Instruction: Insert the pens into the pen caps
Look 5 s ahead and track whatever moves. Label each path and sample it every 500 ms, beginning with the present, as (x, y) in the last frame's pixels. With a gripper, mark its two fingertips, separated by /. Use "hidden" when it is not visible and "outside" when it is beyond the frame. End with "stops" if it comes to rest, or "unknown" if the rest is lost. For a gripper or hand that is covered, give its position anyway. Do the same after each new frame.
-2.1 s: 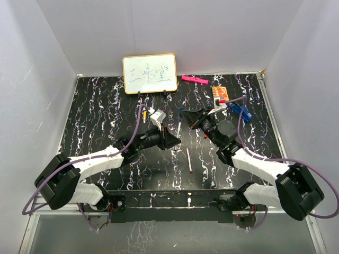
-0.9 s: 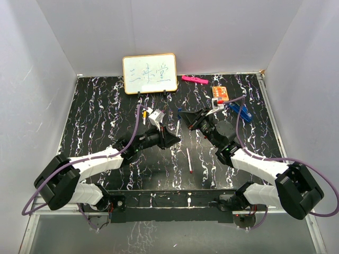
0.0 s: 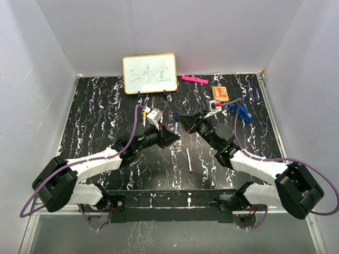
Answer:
white pen with blue tip: (176, 131) (177, 131) (177, 129) (175, 129) (173, 127) (172, 124) stops
blue pen cap: (177, 116) (178, 117) (177, 115) (174, 115) (173, 114) (173, 111) (173, 109) (173, 113) stops
robot's left gripper: (178, 135)/(179, 136) (180, 133)/(181, 134) (181, 129)/(182, 130) (178, 129)/(178, 130) (175, 129)/(176, 129) (173, 125)/(174, 125) (171, 122)/(173, 122) (169, 124)/(171, 124) (168, 124)/(172, 124) (164, 120)/(169, 120) (159, 124)/(164, 124)
robot's right gripper: (177, 115)/(178, 115) (178, 116)/(178, 116) (177, 113)/(178, 113) (174, 115)/(175, 115) (171, 114)/(174, 114) (186, 110)/(195, 109) (187, 115)/(197, 115) (188, 116)/(199, 116) (189, 117)/(199, 117) (189, 136)/(200, 136) (185, 154)/(194, 153)

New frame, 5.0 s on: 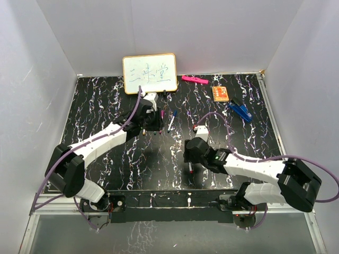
white pen with red tip: (189, 160) (189, 160) (189, 160) (191, 153) (198, 121) (191, 121) (185, 123) (183, 125) (183, 124) (182, 124) (177, 128)
robot's left gripper: (159, 124)/(164, 124) (157, 130)/(162, 131) (158, 130)/(163, 130) (156, 132)/(161, 132) (168, 135)/(173, 136) (180, 134)/(183, 136) (183, 134)/(186, 135) (184, 133)/(188, 135) (185, 133)/(187, 134) (186, 133)/(187, 133) (180, 134)/(181, 134)
robot's right gripper: (185, 155)/(194, 154) (186, 158)/(193, 157) (186, 159)/(188, 158) (189, 151)/(191, 151) (201, 117)/(202, 117) (190, 118)/(191, 118) (185, 121)/(186, 121) (183, 122)/(184, 122) (182, 122)/(183, 122) (182, 122)/(184, 122) (194, 114)/(202, 115)

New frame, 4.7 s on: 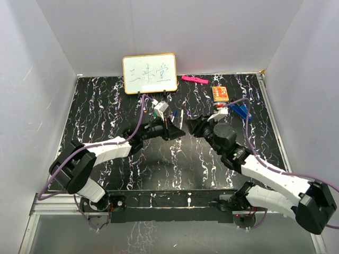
white pen with red tip: (181, 124) (174, 131) (169, 135) (169, 135) (169, 135) (169, 135) (169, 135) (169, 135) (172, 135) (180, 136) (184, 136)
red pen cap: hidden hidden (207, 134) hidden hidden hidden (205, 134) (203, 134) (197, 122) (192, 112) (190, 111)
robot's left gripper: (184, 132)/(185, 133) (175, 138)/(176, 138) (170, 144)/(171, 144) (170, 144)/(171, 144) (170, 143)/(171, 143) (170, 144)/(171, 144) (170, 144)/(171, 144) (169, 143)/(171, 144) (173, 144)/(173, 145) (183, 146)/(184, 146) (187, 145)/(187, 146)
robot's right gripper: (186, 120)/(189, 120) (198, 115)/(208, 117) (206, 131)/(214, 133) (205, 132)/(212, 134) (203, 132)/(210, 134) (204, 132)/(211, 134) (205, 132)/(208, 133) (205, 132)/(206, 132) (196, 113)/(198, 113) (192, 108)/(193, 108) (190, 107)/(191, 107)

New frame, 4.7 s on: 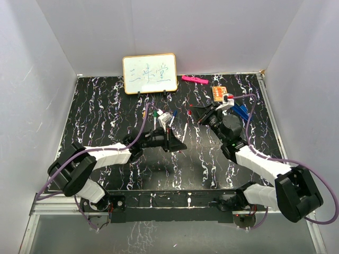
red pen cap: (190, 110) (189, 111) (188, 113) (188, 114) (187, 115) (186, 115) (187, 116) (188, 116) (187, 116) (187, 117) (184, 118)
robot's right gripper: (191, 107)/(192, 107) (190, 108)/(191, 108) (189, 109)/(190, 109) (189, 112)/(190, 112) (187, 113)/(188, 113) (186, 113)/(187, 113) (187, 113)/(188, 113) (188, 113)/(188, 113) (188, 113)/(188, 113) (186, 114)/(187, 114) (184, 116)/(185, 115)

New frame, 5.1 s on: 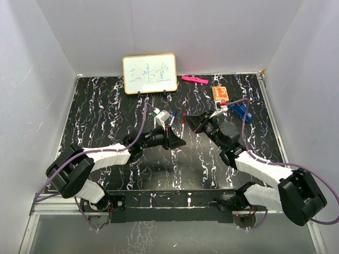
white pen with red tip: (182, 134) (182, 134) (180, 135) (173, 116) (168, 105) (172, 116) (175, 122) (175, 122) (176, 122) (179, 118) (182, 122)
red pen cap: (184, 119) (184, 119) (182, 121) (172, 103) (165, 93) (171, 102) (176, 109) (176, 110) (177, 110) (181, 104) hidden
robot's left gripper: (185, 141)/(186, 142) (185, 139)/(186, 139) (183, 140)/(184, 141) (175, 125)/(176, 125) (174, 110)/(175, 110) (177, 124)/(178, 125) (178, 129)/(179, 129) (179, 130)/(180, 131) (179, 131)/(180, 131) (173, 131)/(181, 133) (158, 131)/(168, 133)
robot's right gripper: (184, 116)/(185, 116) (184, 117)/(185, 117) (183, 120)/(184, 120) (176, 136)/(177, 136) (179, 146)/(180, 146) (179, 120)/(191, 119) (178, 117)/(188, 117) (176, 117)/(184, 117) (176, 119)/(177, 119) (180, 112)/(182, 112) (183, 117)/(184, 117)

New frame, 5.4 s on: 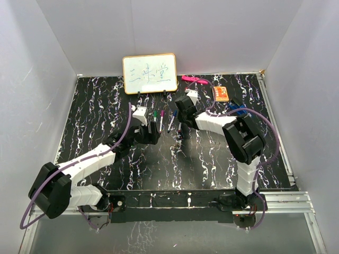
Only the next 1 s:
robot's left gripper: (147, 133)/(160, 134) (140, 133)/(153, 134) (133, 133)/(151, 134)
robot's right gripper: (181, 117)/(183, 117) (181, 118)/(183, 119) (180, 118)/(190, 119)

